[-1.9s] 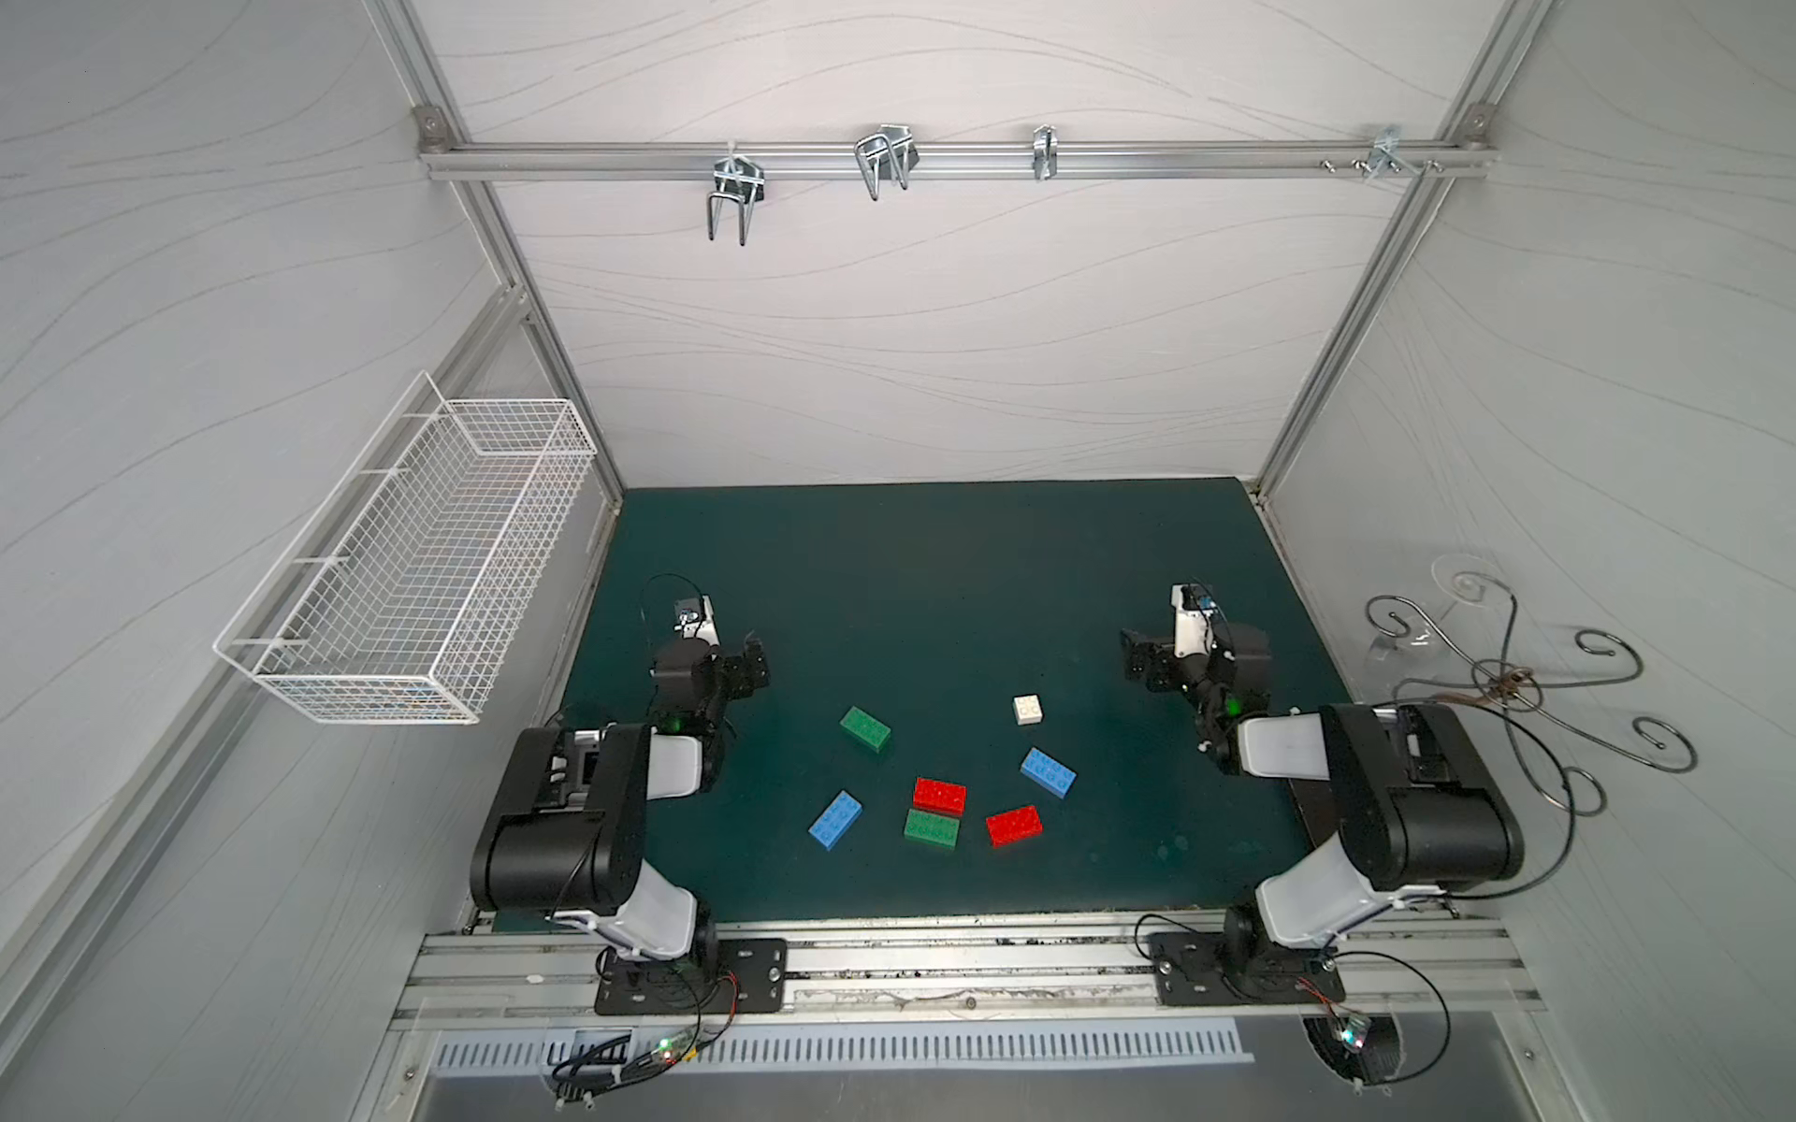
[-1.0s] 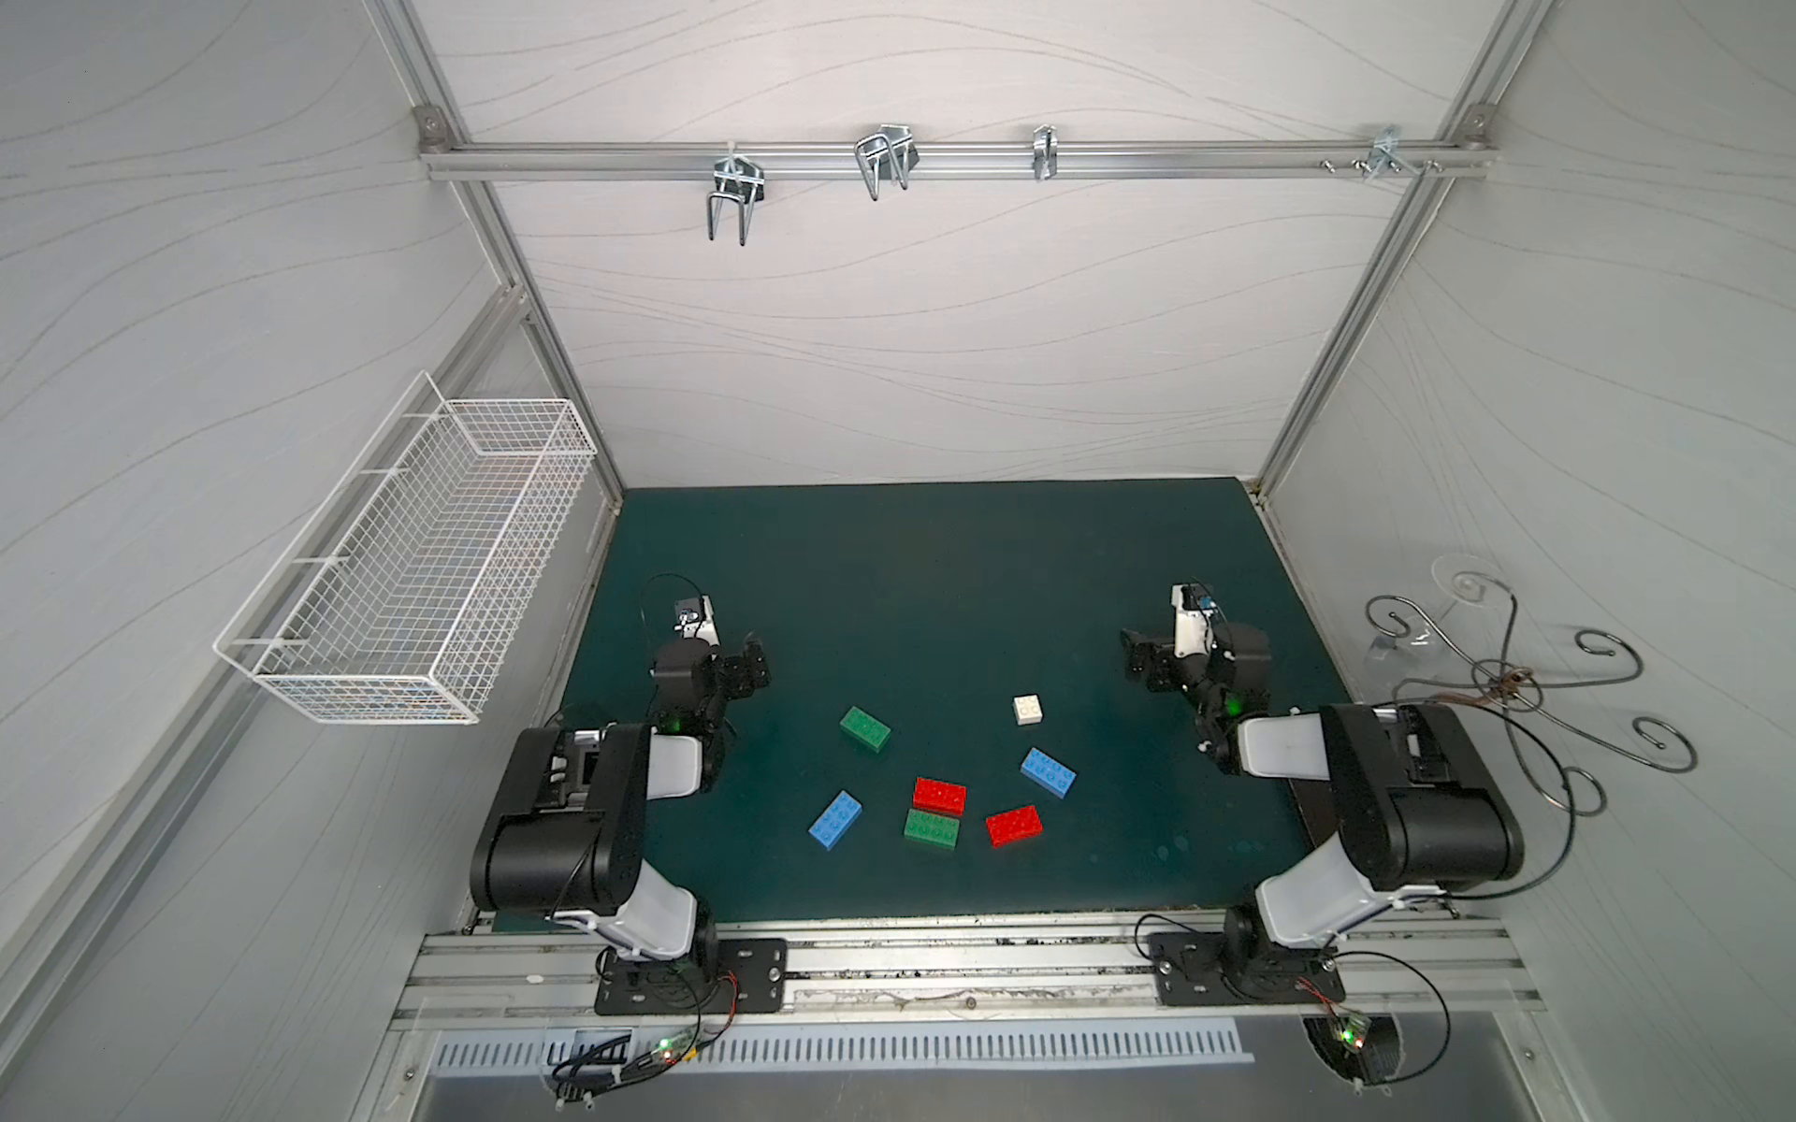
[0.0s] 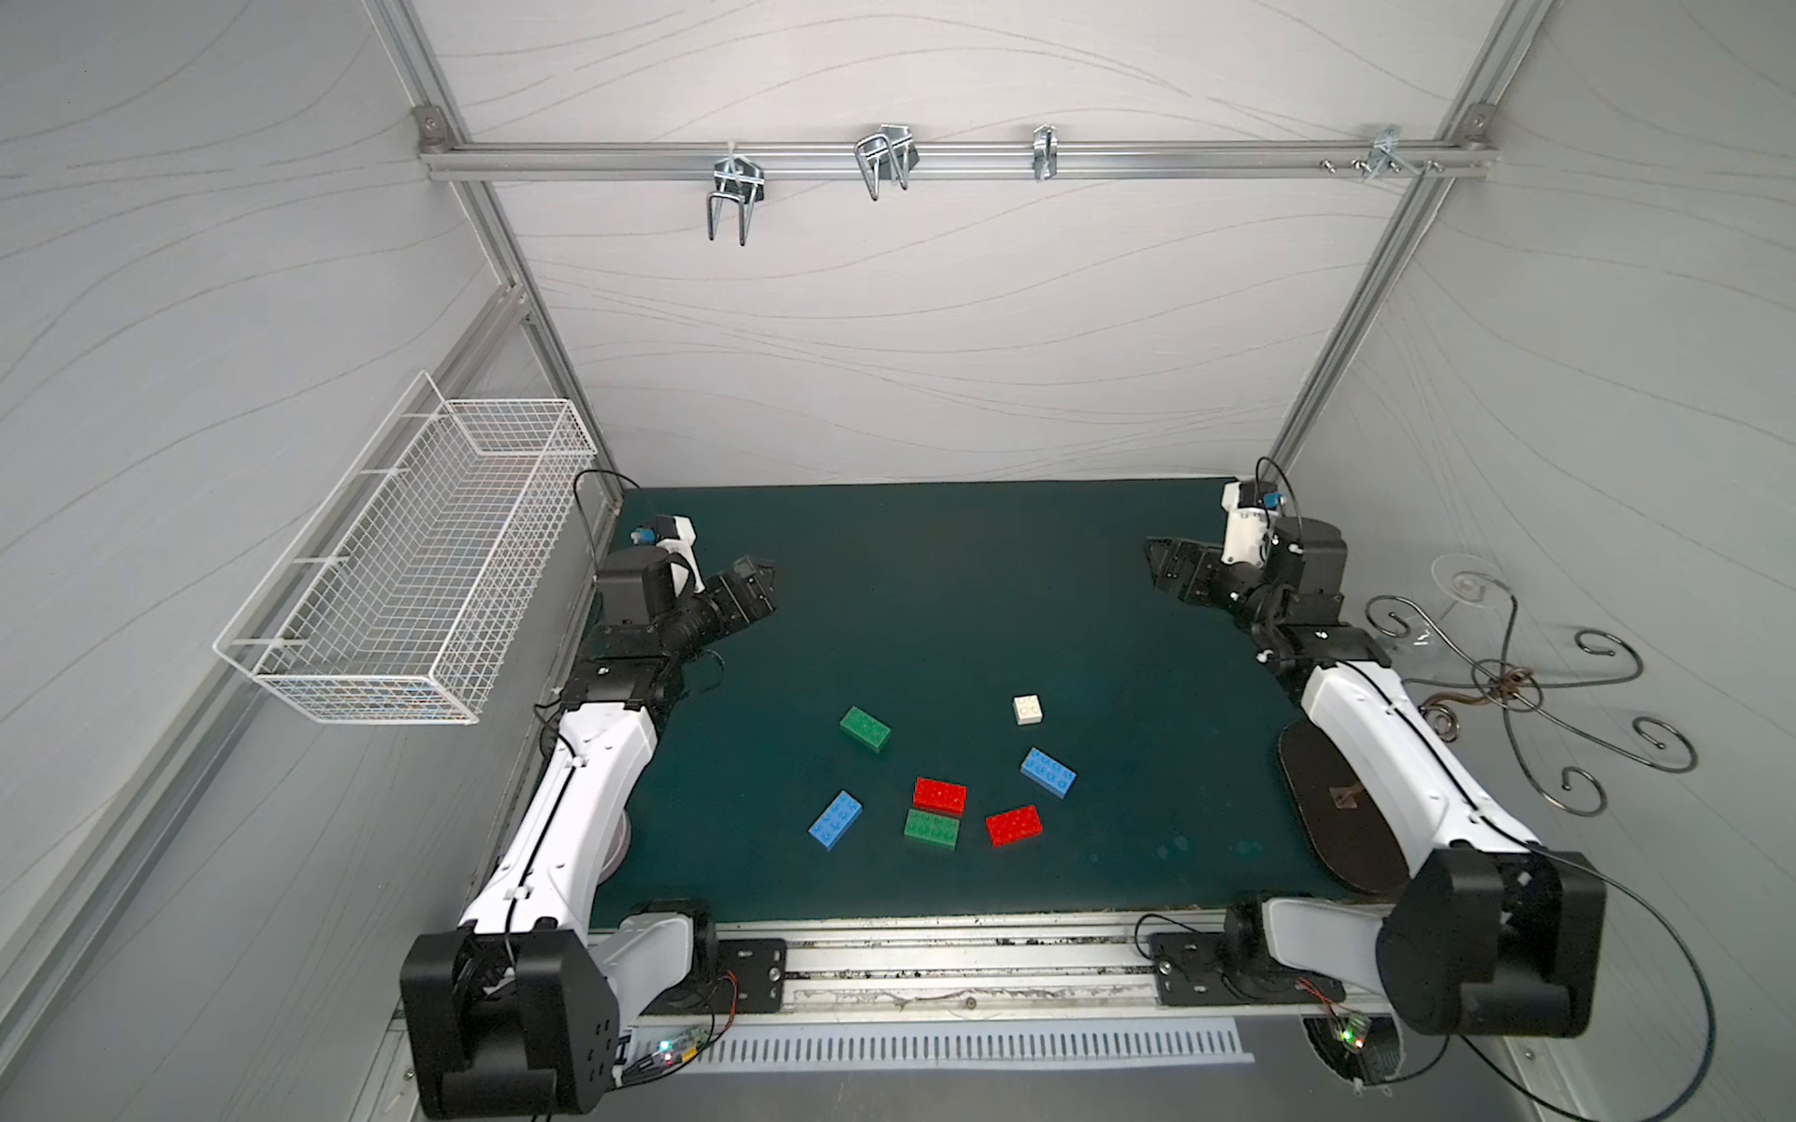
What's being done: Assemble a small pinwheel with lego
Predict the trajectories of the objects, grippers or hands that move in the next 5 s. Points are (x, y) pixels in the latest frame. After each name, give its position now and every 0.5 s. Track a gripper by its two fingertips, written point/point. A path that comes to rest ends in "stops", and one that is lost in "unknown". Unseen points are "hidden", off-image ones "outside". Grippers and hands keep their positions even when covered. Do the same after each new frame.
green lego brick: (864, 729) (864, 729) (864, 729) (864, 729) (867, 721) (887, 693) stops
left gripper: (777, 597)/(763, 564) (783, 693)/(794, 648) (781, 738)/(804, 684) (775, 735)/(797, 679) (775, 735)/(797, 679) (780, 729)/(803, 676) (794, 731)/(816, 679) (817, 752)/(842, 698) (814, 763)/(845, 712) stops
right gripper: (1153, 578)/(1151, 544) (1014, 718)/(999, 693) (913, 763)/(902, 737) (862, 746)/(873, 715) (873, 738)/(878, 707) (895, 710)/(901, 679) (929, 730)/(924, 702) (957, 825)/(951, 794) (965, 864)/(954, 811) (946, 844)/(932, 805) (929, 830)/(922, 796)

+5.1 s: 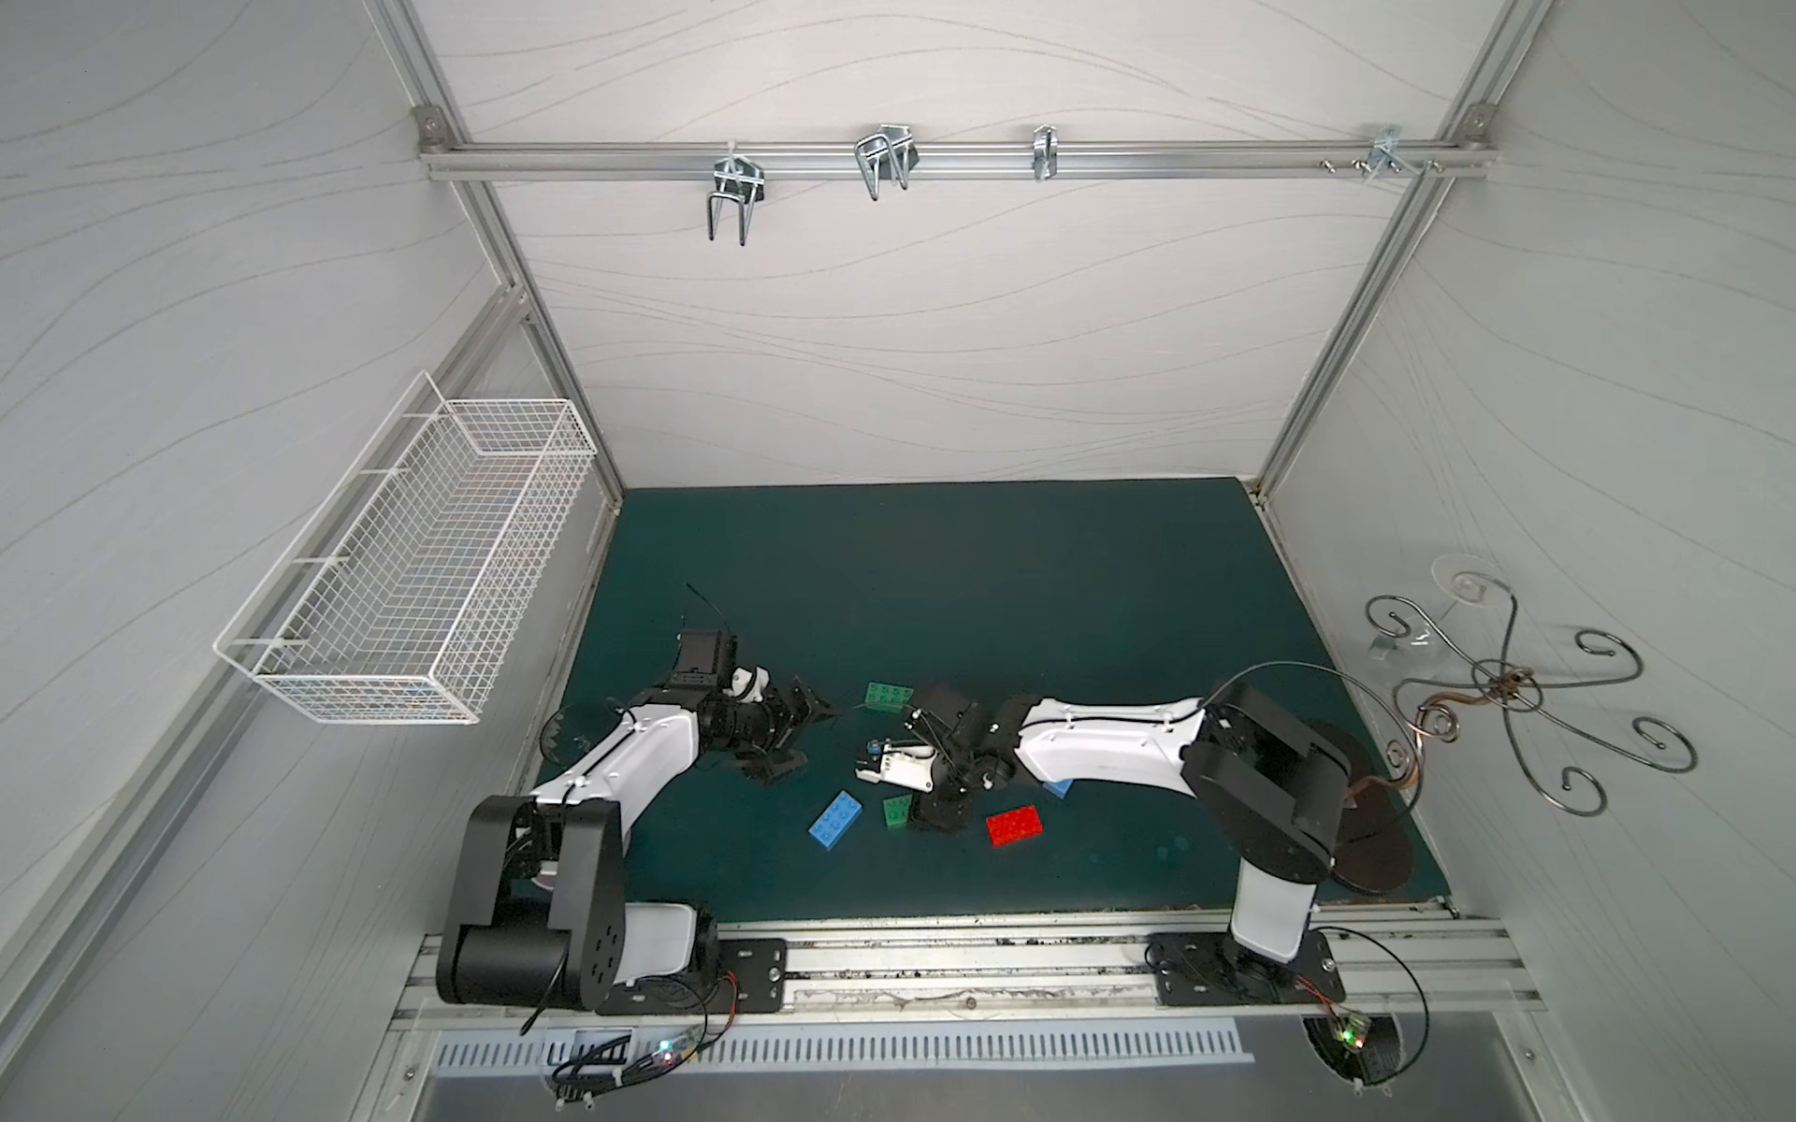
green lego brick: (909, 811) (901, 797) (934, 665) (940, 707) stops
left gripper: (805, 760)/(834, 712) (797, 757)/(822, 707) (819, 712)/(842, 662) (828, 704)/(848, 656) (828, 704)/(848, 656) (827, 705)/(848, 657) (831, 710)/(854, 663) (843, 719)/(875, 675) (836, 729)/(878, 690) stops
right gripper: (926, 827)/(920, 794) (912, 816)/(915, 783) (943, 684)/(954, 654) (948, 724)/(957, 693) (943, 724)/(951, 693) (946, 714)/(955, 684) (985, 686)/(992, 658) (1055, 735)/(1056, 707) (1041, 774)/(1058, 749) (1031, 785)/(1057, 767) (1027, 785)/(1055, 768)

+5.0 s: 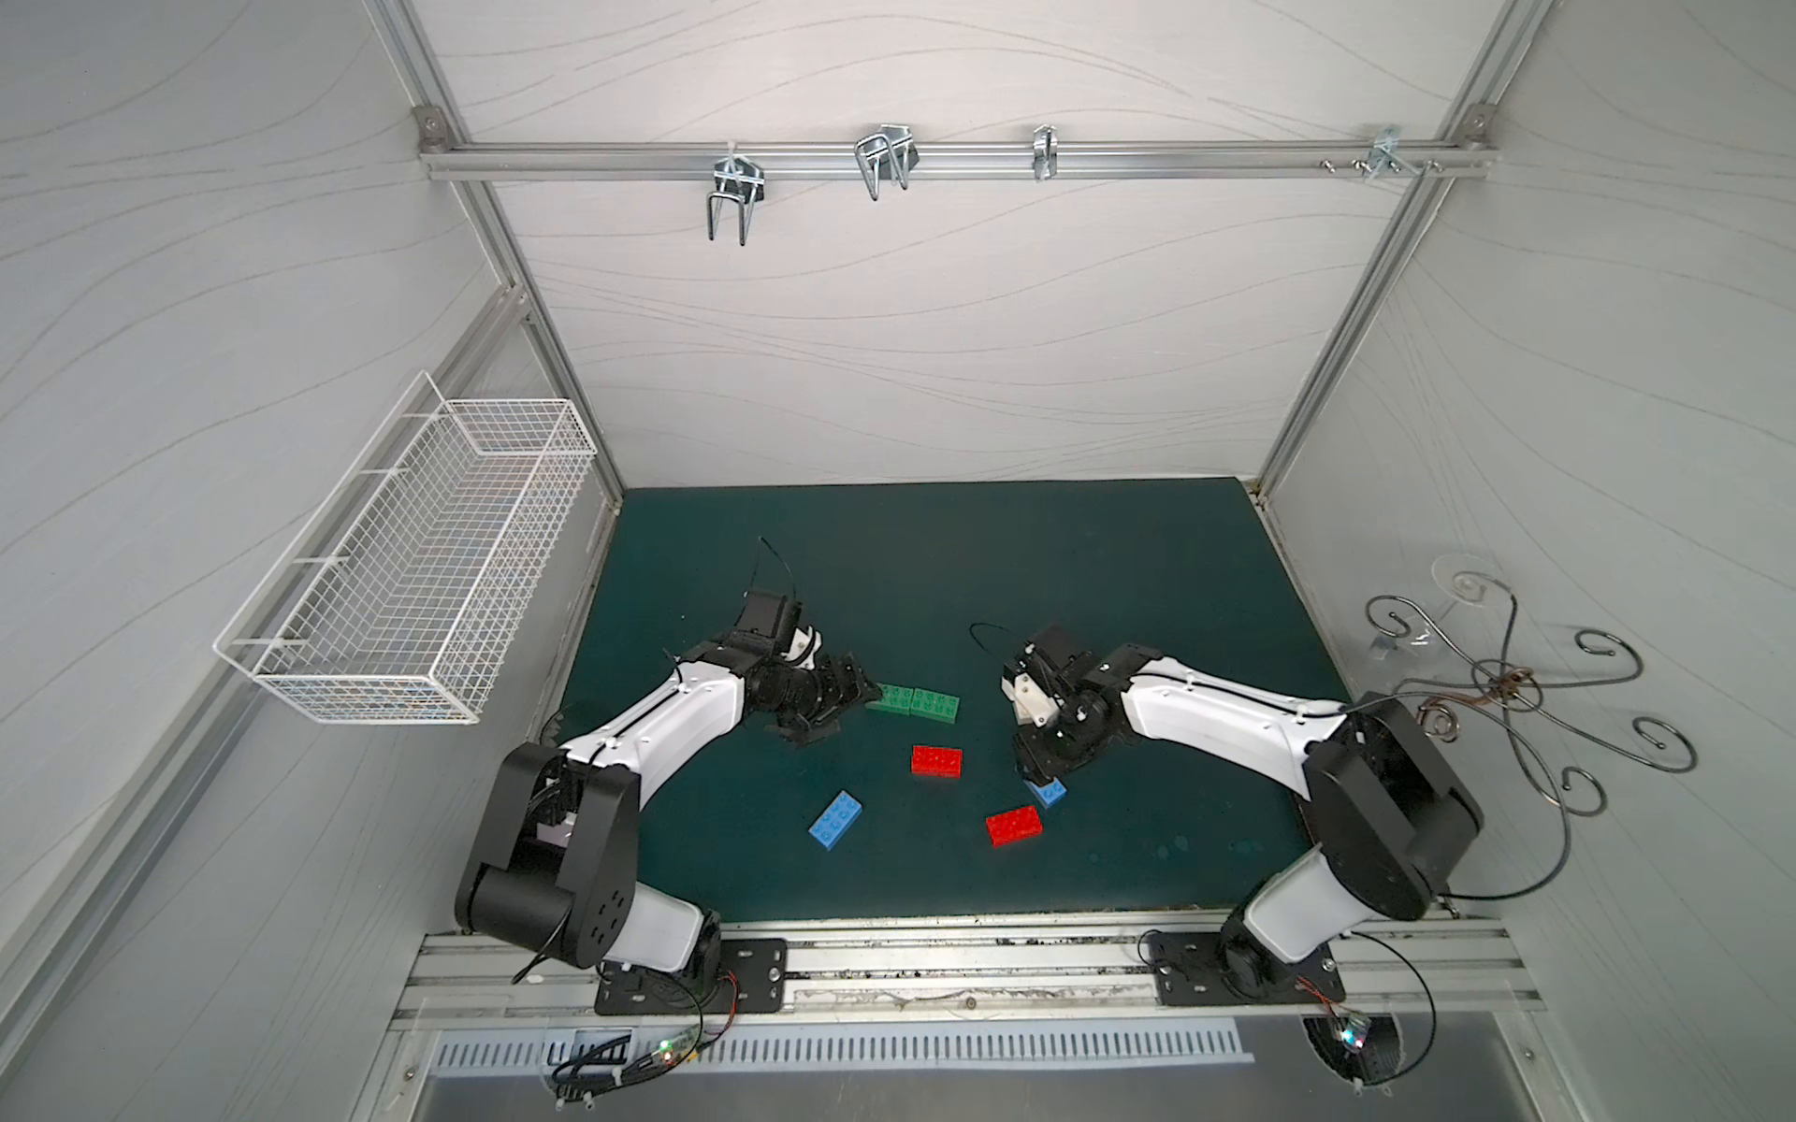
blue lego brick: (1041, 783) (1039, 785) (1005, 725) (947, 658) (914, 666) (916, 671) stops
left gripper: (836, 729)/(878, 693) (836, 729)/(878, 693) (834, 723)/(869, 679) (832, 695)/(860, 651) (836, 681)/(856, 641) (840, 683)/(862, 646) stops
right gripper: (1027, 785)/(1055, 769) (1029, 792)/(1055, 776) (1001, 738)/(1022, 719) (949, 674)/(964, 650) (919, 681)/(930, 656) (921, 688)/(932, 660) stops

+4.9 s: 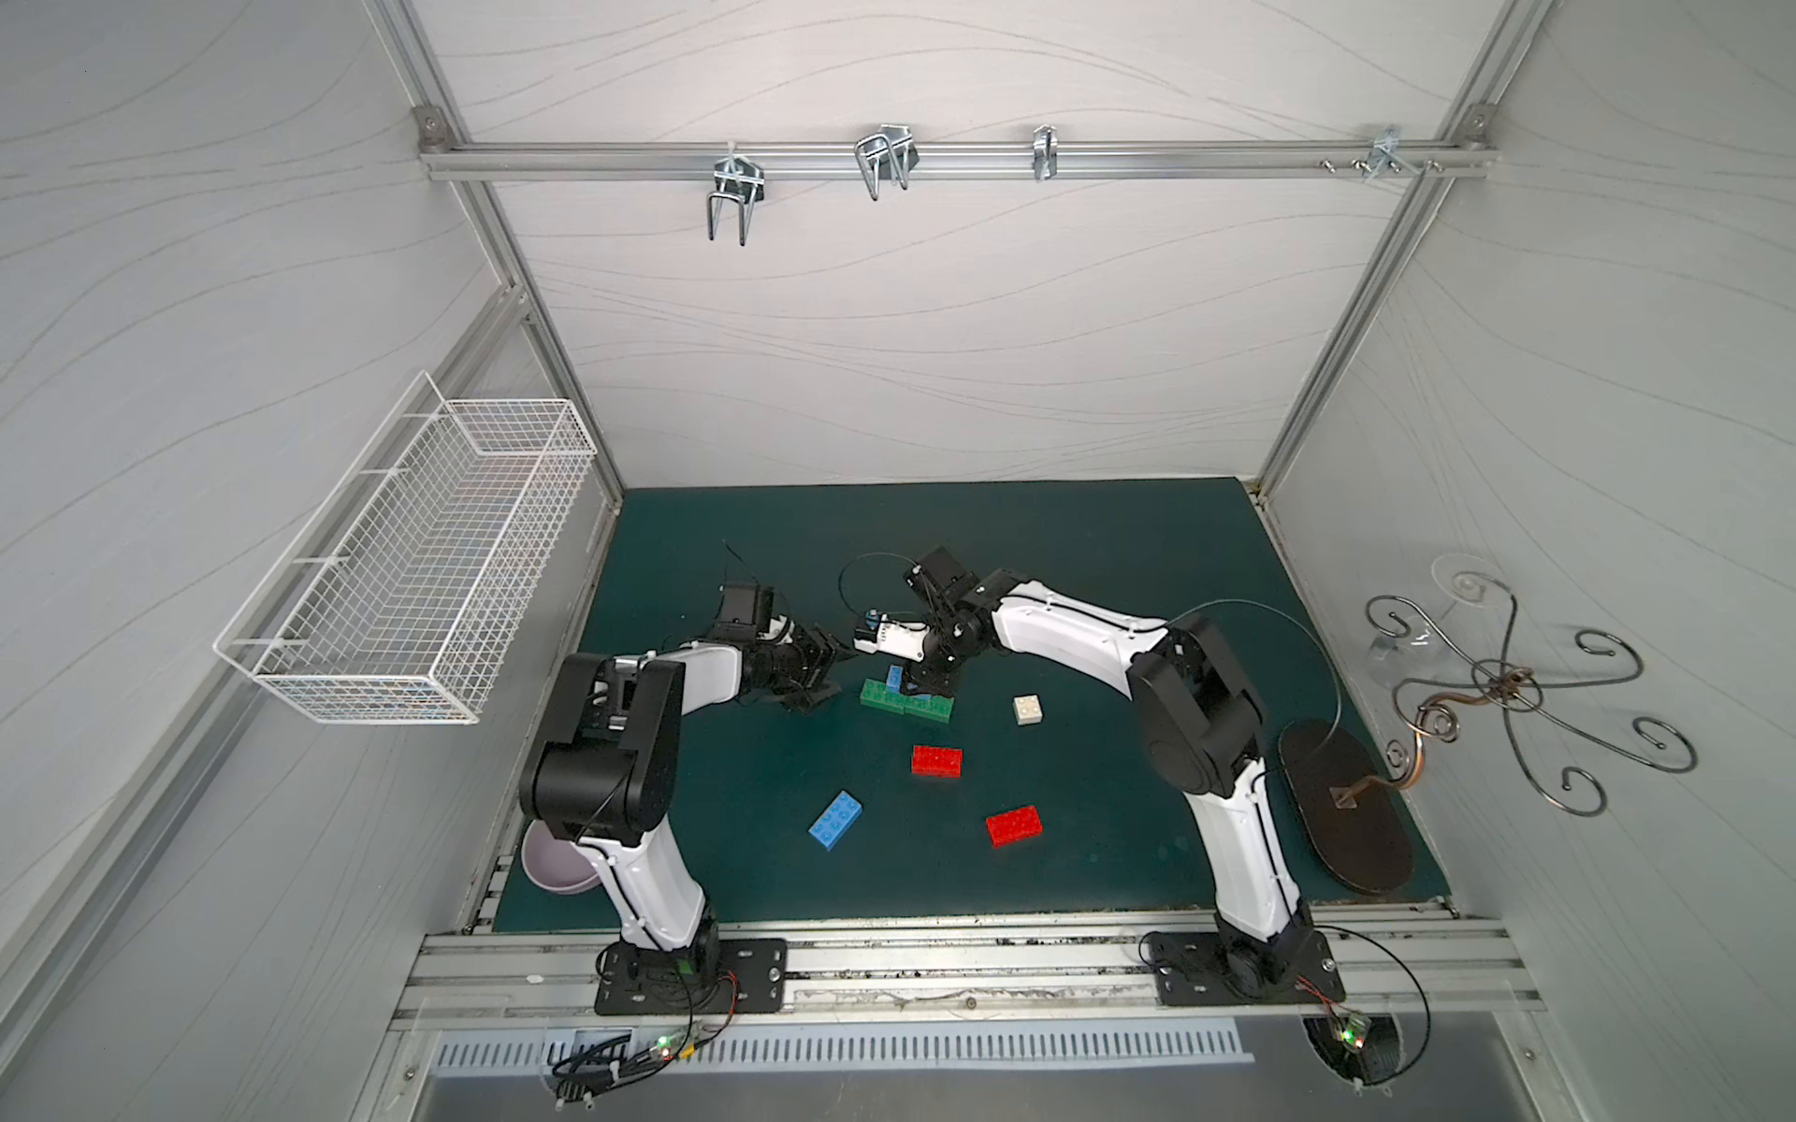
left gripper: (834, 693)/(853, 654) (840, 701)/(857, 664) (851, 703)/(865, 669) (840, 701)/(858, 663) (828, 714)/(853, 668) (810, 757)/(852, 720) (790, 796)/(851, 786) (796, 804)/(853, 799) (802, 812)/(856, 812) stops
right gripper: (915, 696)/(923, 670) (913, 696)/(921, 670) (918, 699)/(927, 674) (921, 702)/(930, 676) (926, 703)/(937, 676) (949, 713)/(947, 689) (968, 746)/(956, 724) (958, 743)/(952, 715) (947, 741)/(949, 705) stops

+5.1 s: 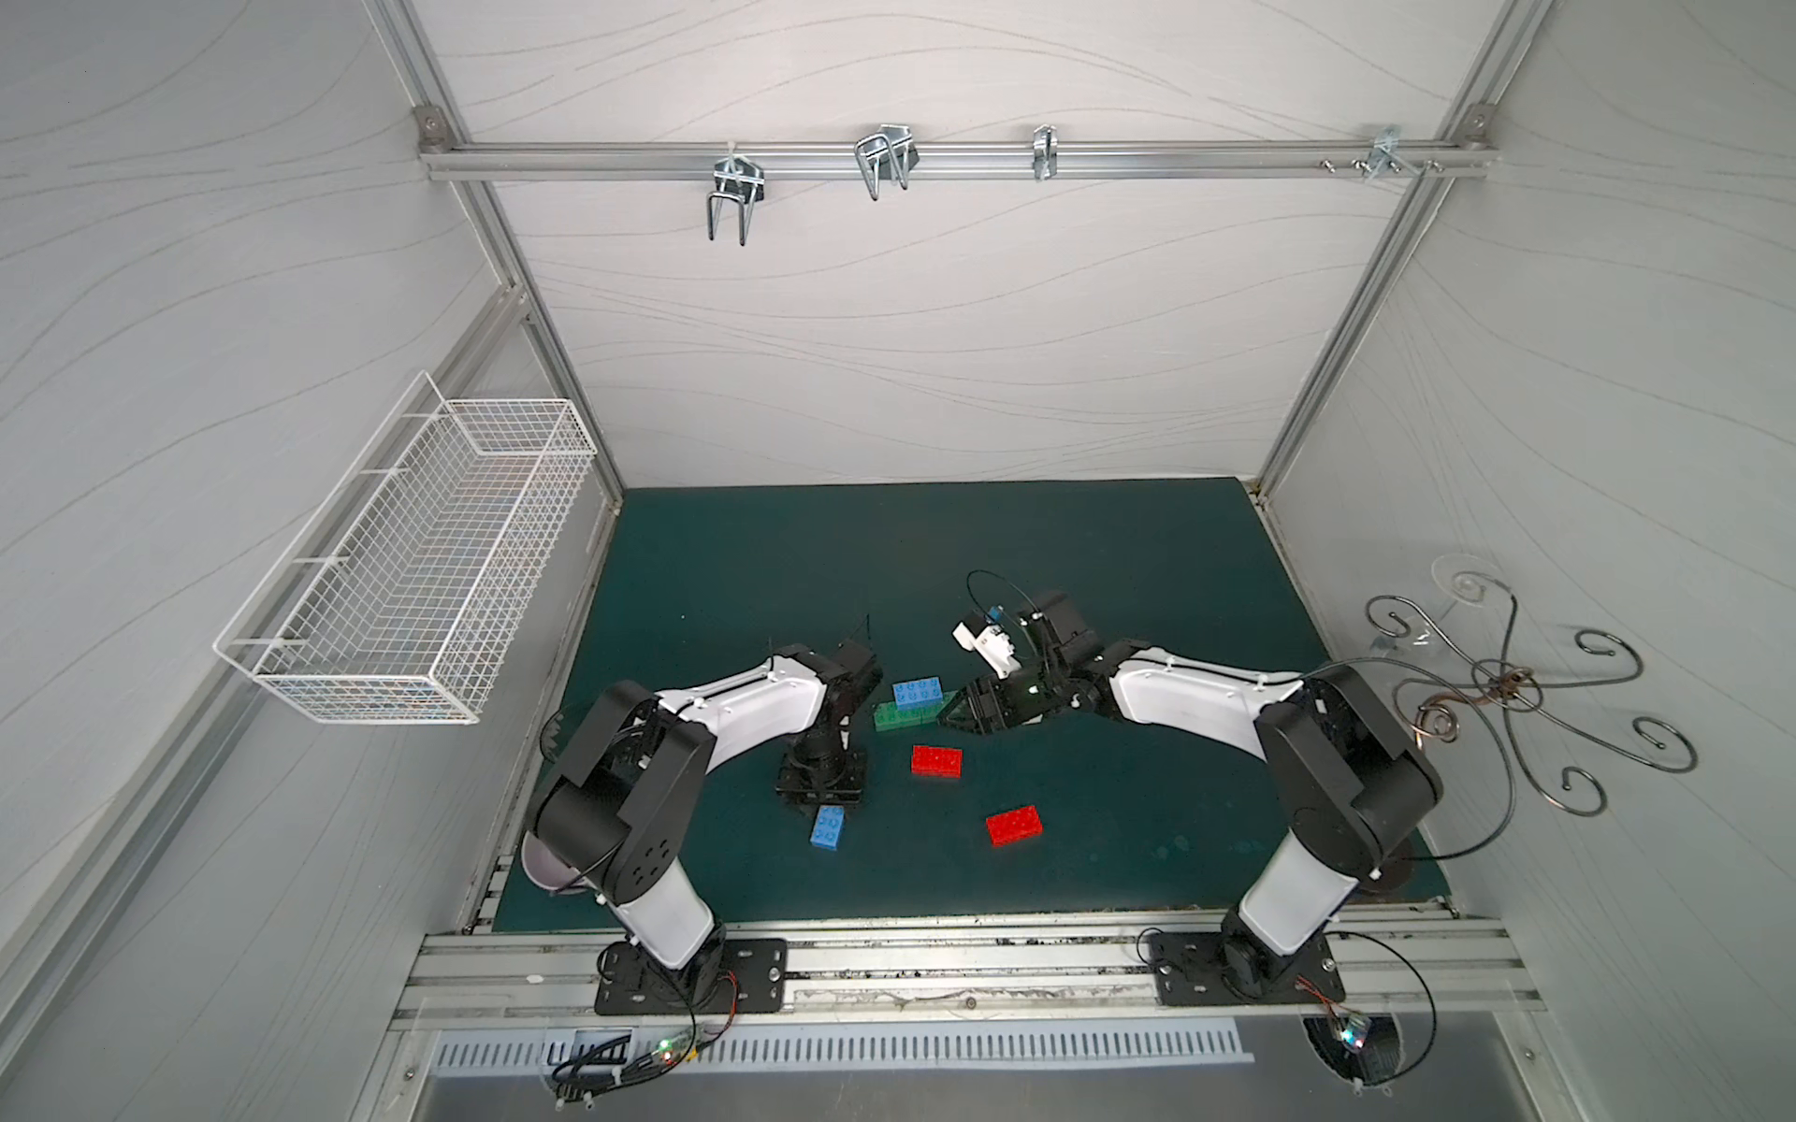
blue lego brick: (828, 825) (822, 825) (822, 827) (856, 732) (864, 687) (850, 682) (848, 682) (845, 682) (859, 675) (875, 680) (876, 684)
left gripper: (811, 811)/(848, 813) (805, 808)/(842, 808) (805, 811)/(842, 811) (839, 718)/(876, 715) (848, 673)/(881, 668) (831, 668)/(864, 665) (831, 668)/(864, 665) (828, 668)/(862, 665) (840, 661)/(874, 654) (855, 666)/(887, 657) (857, 670)/(890, 661)
right gripper: (948, 726)/(948, 696) (948, 724)/(948, 696) (951, 726)/(951, 696) (954, 738)/(962, 698) (932, 743)/(946, 701) (920, 738)/(937, 701) (920, 741)/(940, 704) (920, 741)/(940, 704) (918, 743)/(940, 704) (911, 745)/(936, 704) (898, 742)/(928, 702)

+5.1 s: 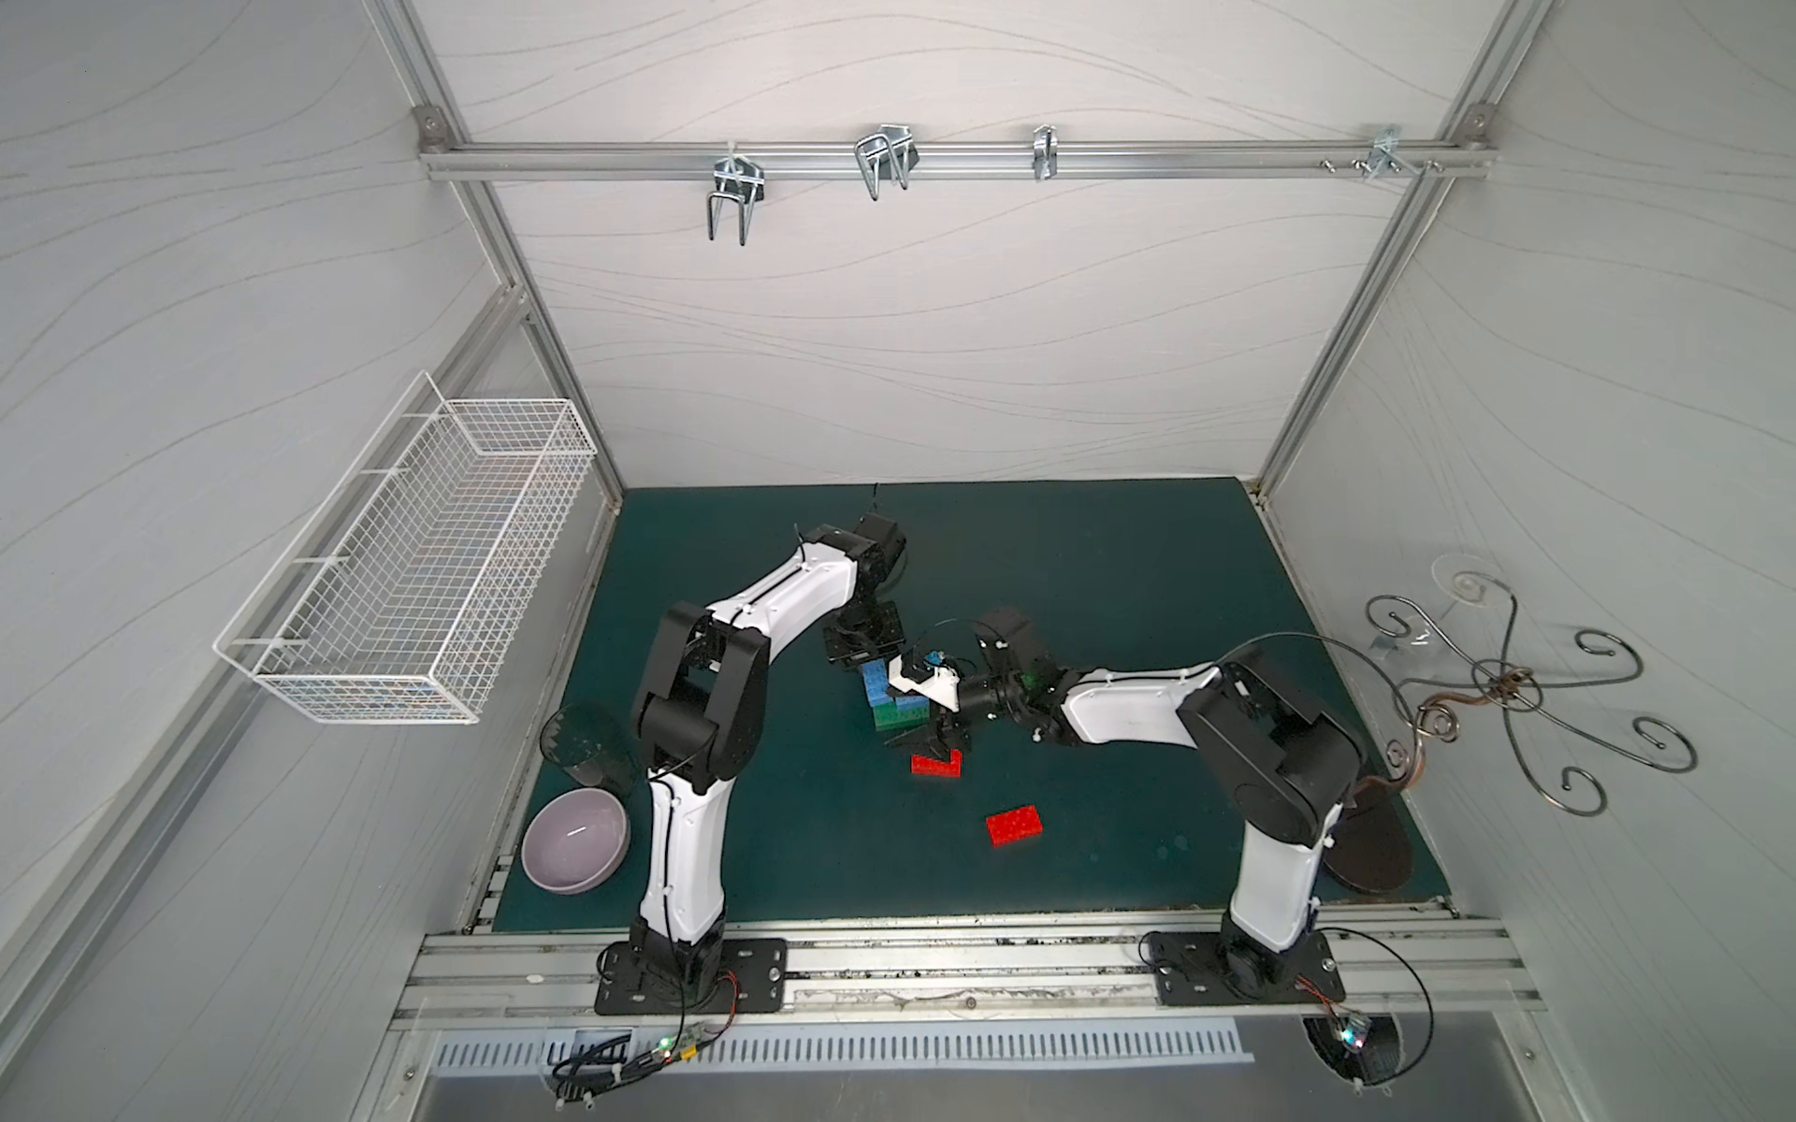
left gripper: (856, 670)/(890, 662) (862, 676)/(895, 670) (859, 674)/(893, 668) (859, 675)/(892, 668) (861, 676)/(895, 670) (862, 677)/(895, 671) (861, 678)/(896, 673) (858, 676)/(901, 670) (861, 682)/(908, 675) (887, 712)/(928, 700) (913, 742)/(948, 725)
right gripper: (895, 741)/(926, 701) (901, 732)/(926, 696) (896, 735)/(926, 698) (893, 737)/(924, 698) (895, 735)/(925, 698) (895, 736)/(926, 698) (895, 738)/(926, 698) (895, 738)/(926, 698) (904, 738)/(934, 700) (946, 740)/(972, 707) (988, 742)/(1010, 714)

